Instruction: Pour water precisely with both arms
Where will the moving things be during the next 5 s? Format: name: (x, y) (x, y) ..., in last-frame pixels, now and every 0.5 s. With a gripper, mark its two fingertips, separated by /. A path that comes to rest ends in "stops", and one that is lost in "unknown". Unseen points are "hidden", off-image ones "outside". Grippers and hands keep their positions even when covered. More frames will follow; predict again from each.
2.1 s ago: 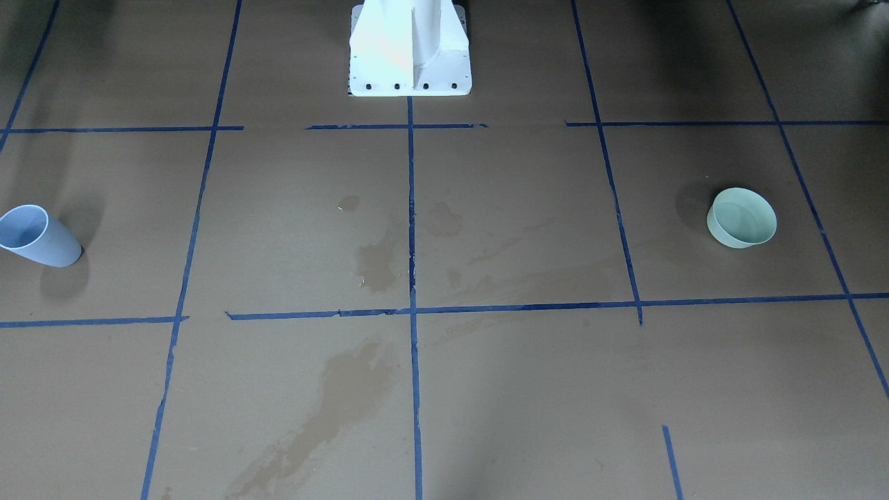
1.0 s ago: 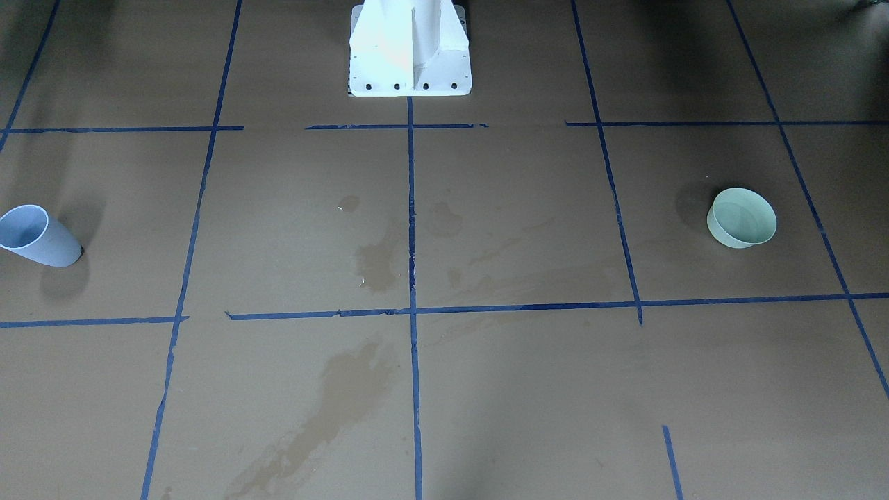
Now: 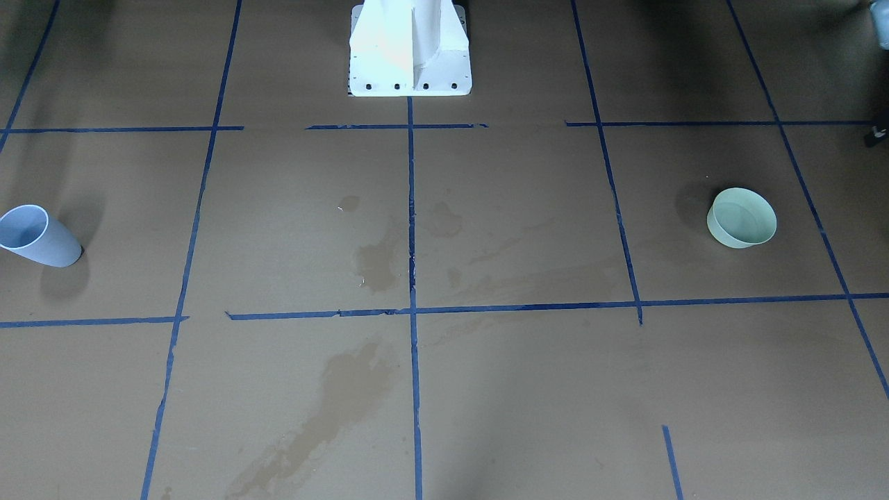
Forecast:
pale green bowl: (742, 218) (742, 218) (742, 218) (740, 218) (733, 220) (725, 221) (677, 219) (581, 213) (488, 207) (463, 208) (437, 210)
robot's left gripper: outside/(852, 155) (844, 198)/(800, 197) (806, 211)/(766, 212) (787, 211)/(753, 211) (774, 211)/(755, 211) (759, 214)/(757, 214) (724, 222)/(722, 222) (620, 213)/(619, 213) (520, 207)/(519, 207) (455, 215)/(453, 215) (440, 210)/(439, 210)

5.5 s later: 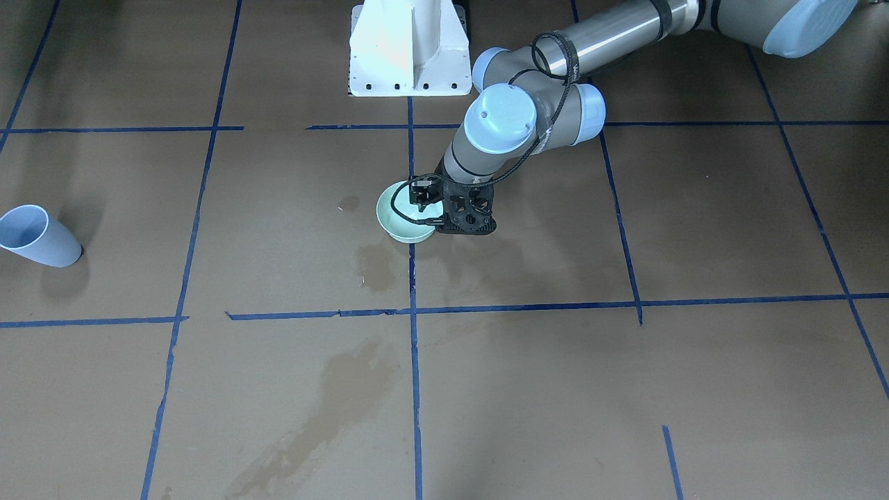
robot's left gripper: (449, 208)/(423, 206) (486, 193)/(439, 188) (548, 179)/(501, 172) (615, 172)/(569, 170) (658, 178)/(613, 180) (681, 186)/(636, 191) (689, 188)/(644, 194) stops
robot's right gripper: outside outside outside (71, 161)/(20, 178) (83, 170)/(30, 181) (76, 175)/(22, 183) (80, 185)/(24, 190) (76, 191)/(21, 192) (66, 198)/(10, 197) (62, 205)/(6, 204) (63, 212)/(8, 210)

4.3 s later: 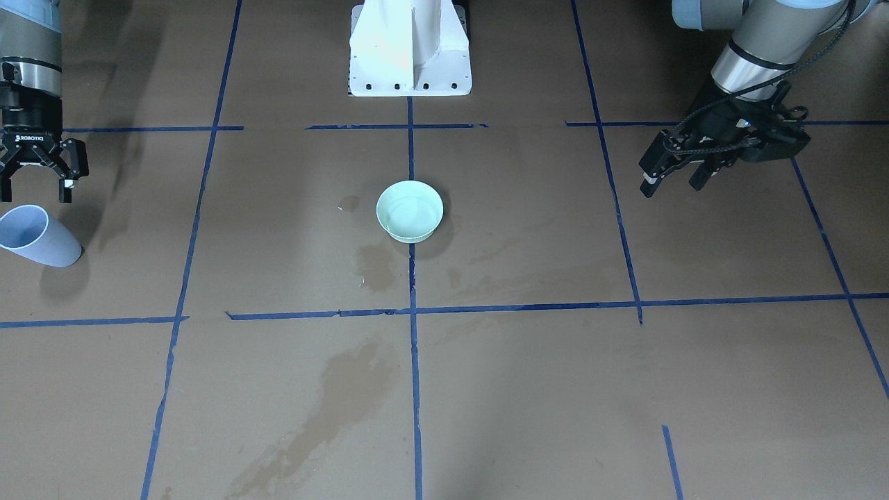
robot's right gripper: (63, 203)/(7, 201) (62, 211)/(7, 209) (65, 214)/(10, 212) (72, 220)/(18, 218) (76, 222)/(21, 221) (71, 224)/(17, 222) (73, 230)/(19, 228) (67, 236)/(13, 233) (69, 243)/(15, 240) (70, 250)/(16, 247) (68, 254)/(23, 253)

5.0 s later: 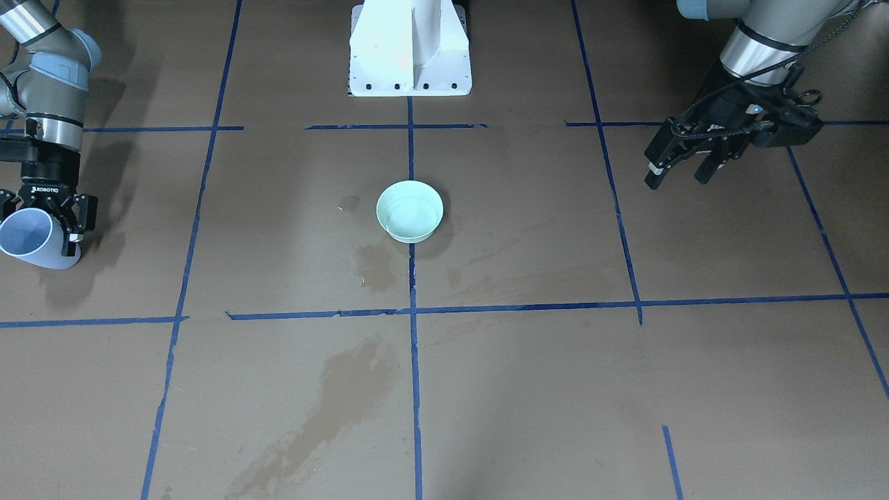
light blue cup: (39, 239) (93, 233) (148, 227) (226, 208) (287, 192) (317, 188) (347, 183) (355, 183) stops
robot's right gripper: (68, 254)/(23, 252) (88, 255)/(38, 256) (160, 256)/(109, 261) (258, 226)/(208, 234) (330, 204)/(285, 211) (359, 197)/(319, 202) (369, 197)/(333, 200) (371, 202)/(341, 201) (368, 204)/(343, 202) stops

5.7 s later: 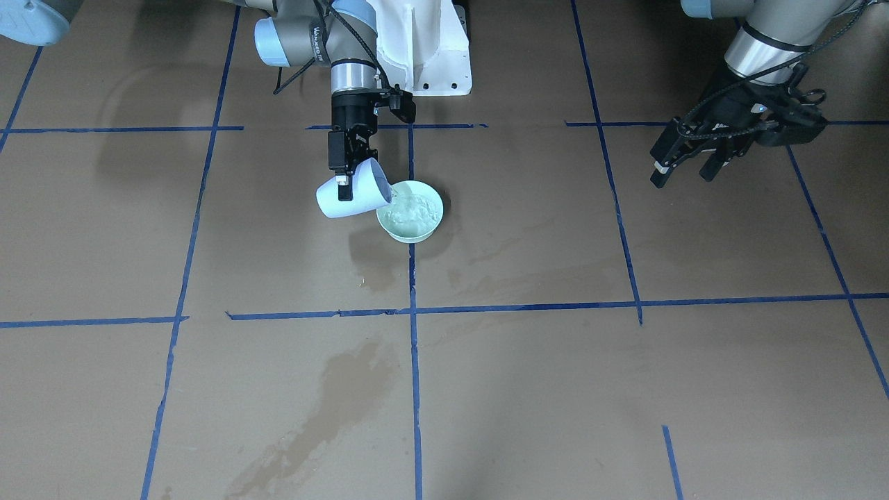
light blue cup: (354, 189) (354, 189) (357, 187) (361, 185) (353, 171) (338, 157) (285, 148) (221, 155) (155, 173) (89, 193) (72, 210)
robot's right gripper: (363, 207)/(346, 204) (362, 207)/(346, 204) (365, 206)/(349, 202) (376, 201)/(352, 199) (383, 191)/(346, 191) (358, 179)/(312, 180) (299, 171)/(248, 171) (252, 179)/(203, 178) (188, 188)/(141, 190) (118, 213)/(72, 213) (84, 237)/(38, 236)

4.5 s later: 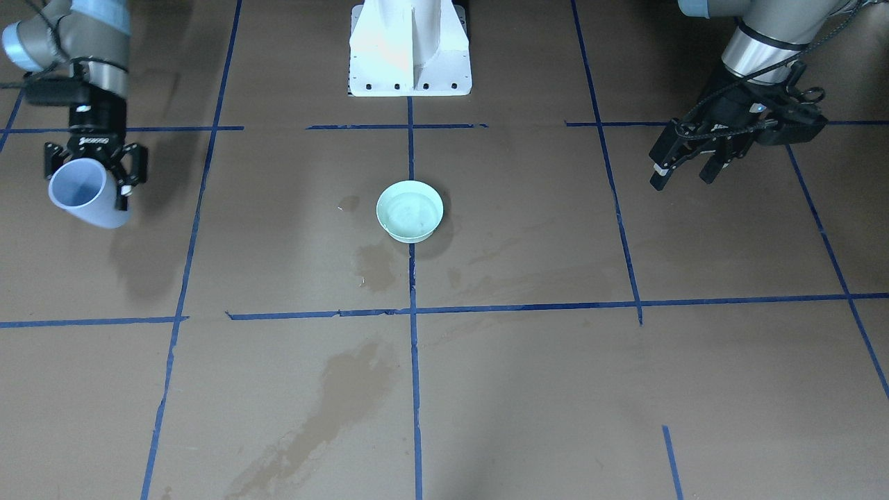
light blue cup: (89, 193) (72, 210) (55, 228) (53, 236) (51, 243) stops
robot's right gripper: (118, 214)/(71, 213) (84, 237)/(38, 236) (86, 246)/(40, 244) (76, 250)/(30, 248) (69, 256)/(24, 252) (78, 266)/(34, 262) (76, 262)/(28, 259) (74, 259)/(21, 256) (63, 244)/(10, 242) (68, 234)/(16, 234) (63, 220)/(8, 222)

